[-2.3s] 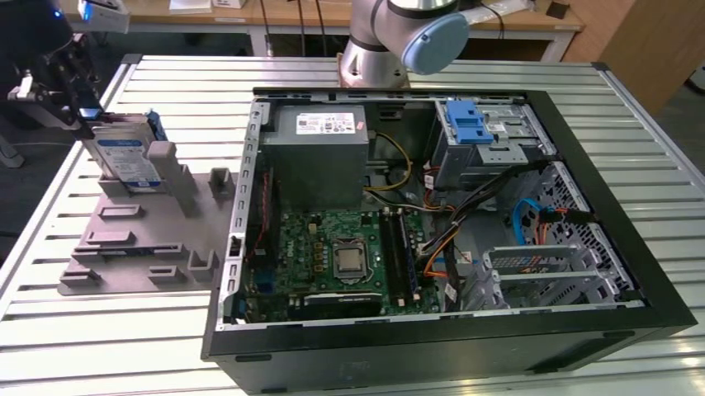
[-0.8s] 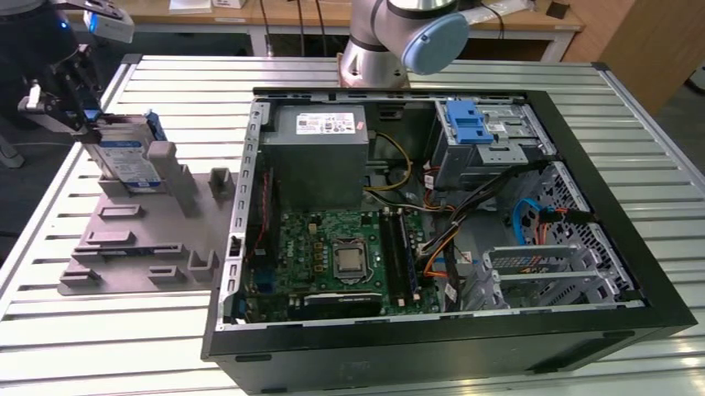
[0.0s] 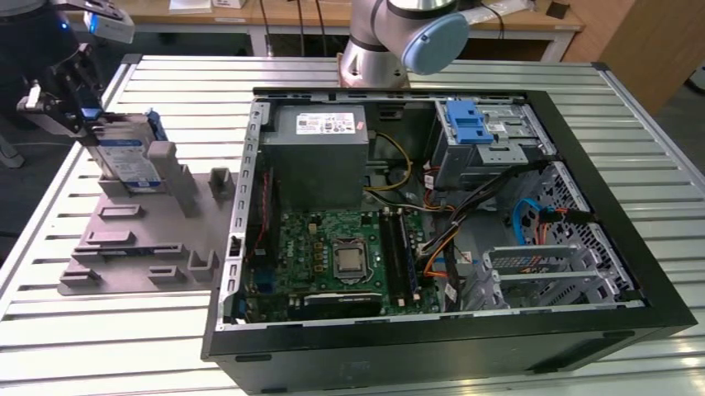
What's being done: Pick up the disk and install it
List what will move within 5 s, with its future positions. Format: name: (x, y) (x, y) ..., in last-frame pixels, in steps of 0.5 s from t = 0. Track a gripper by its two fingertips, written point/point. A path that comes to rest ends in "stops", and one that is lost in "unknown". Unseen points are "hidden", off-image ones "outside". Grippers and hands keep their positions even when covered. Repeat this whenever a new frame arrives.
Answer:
hard disk in blue caddy: (132, 153) (132, 153) (132, 153) (132, 153) (129, 148) (126, 143) (123, 138) (121, 135) (120, 132) (118, 129) (116, 126)
robot gripper: (91, 144)/(98, 132) (92, 145)/(99, 133) (93, 145)/(100, 133) (95, 144)/(101, 132) (91, 139)/(97, 126) (87, 133)/(93, 121) (83, 128)/(89, 115) (80, 124)/(87, 112) (78, 121)/(85, 109) (76, 118)/(83, 106) (74, 115)/(81, 103)

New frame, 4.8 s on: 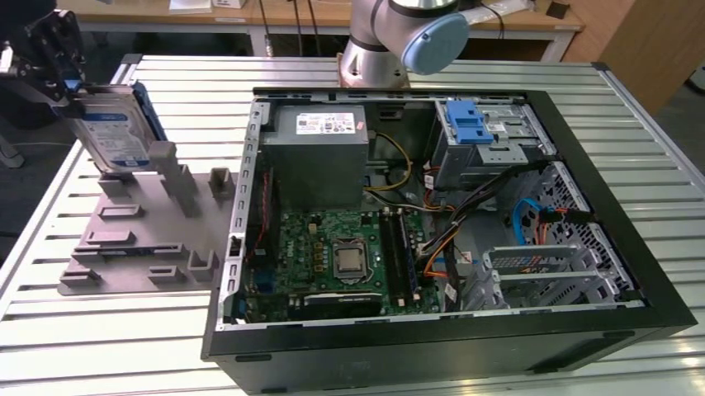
hard disk in blue caddy: (117, 128) (115, 124) (114, 121) (112, 118) (110, 114) (107, 109) (105, 105) (102, 99) (100, 94) (97, 89) (94, 83)
robot gripper: (75, 117)/(81, 105) (72, 113)/(79, 101) (69, 110)/(77, 97) (67, 106)/(74, 94) (63, 101)/(71, 89) (61, 97)/(68, 85) (58, 92)/(65, 80) (53, 86)/(61, 74) (49, 80)/(57, 68) (45, 74)/(53, 62) (40, 66)/(48, 54)

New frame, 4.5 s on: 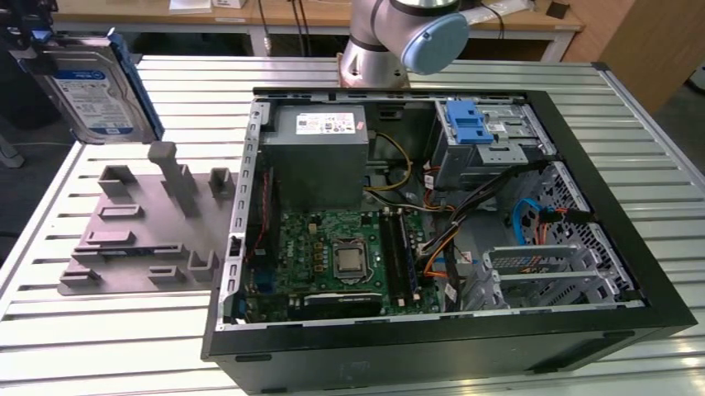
hard disk in blue caddy: (97, 89) (94, 83) (91, 77) (87, 70) (83, 63) (79, 56) (75, 48) (72, 41) (73, 39) stops
robot gripper: (45, 74)/(53, 62) (40, 66)/(48, 54) (35, 59)/(43, 47) (30, 51)/(38, 39) (23, 43)/(32, 31) (18, 34)/(27, 23) (13, 24)/(22, 13) (8, 16)/(17, 5) (9, 14)/(17, 3) stops

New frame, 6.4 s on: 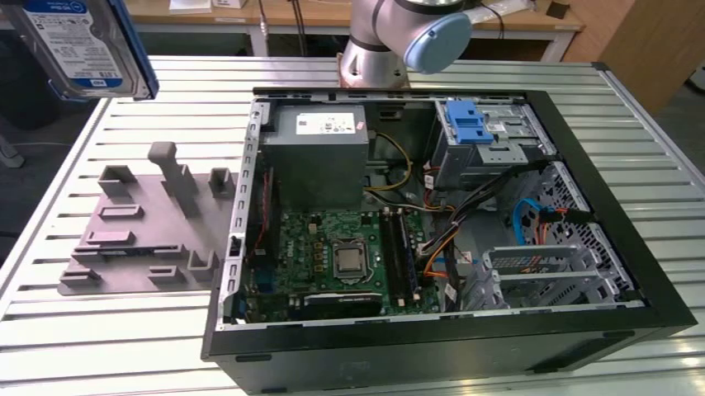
hard disk in blue caddy: (84, 34) (92, 37) (101, 40) (109, 42) (115, 45) (123, 47) (132, 49) (141, 51) (148, 51) stops
robot gripper: (16, 6)/(25, 0) (26, 8)/(35, 1) (35, 10)/(44, 2) (44, 13)/(53, 3) (51, 15)/(60, 4) (60, 17)/(69, 6) (70, 19)/(78, 8) (80, 21)/(88, 10) (89, 22)/(96, 11) stops

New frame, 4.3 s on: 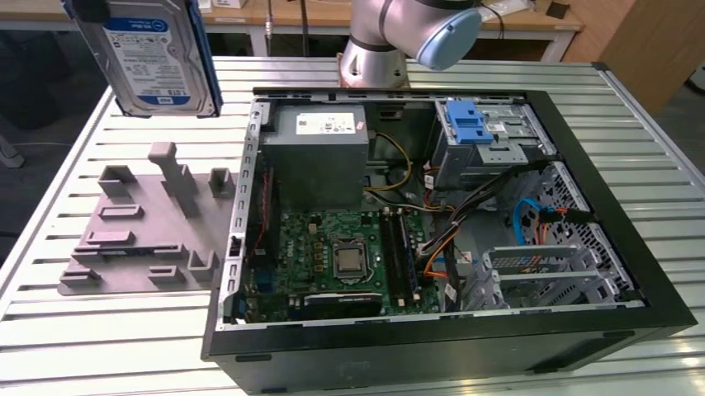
hard disk in blue caddy: (152, 52) (150, 53) (148, 54) (146, 55) (144, 58) (142, 62) (143, 64) (144, 65) stops
robot gripper: (95, 23)/(101, 12) (92, 24)/(99, 13) (89, 24)/(96, 13) (86, 25)/(94, 14) (83, 27)/(90, 17) (79, 32)/(87, 21) (79, 35)/(87, 24) (80, 37)/(87, 26) (81, 39)/(88, 27) stops

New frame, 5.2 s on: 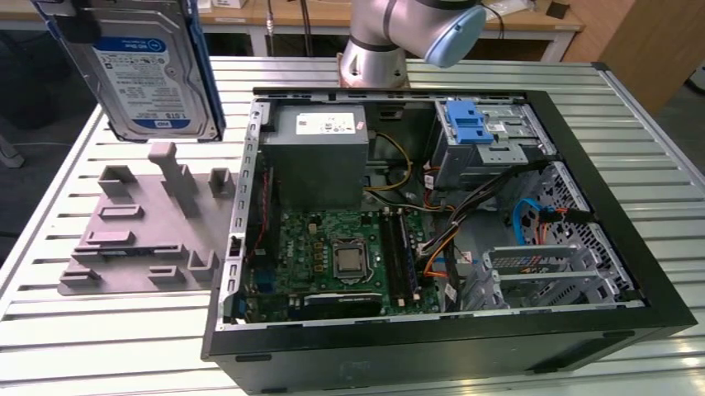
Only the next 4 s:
hard disk in blue caddy: (146, 70) (149, 71) (151, 72) (154, 73) (156, 73) (160, 74) (165, 75) (171, 76) (177, 77)
robot gripper: (83, 43)/(90, 31) (86, 44)/(93, 32) (89, 44)/(96, 32) (92, 45)/(99, 33) (95, 46)/(102, 34) (98, 47)/(106, 35) (104, 49)/(111, 37) (110, 50)/(118, 38) (118, 51)/(125, 38)

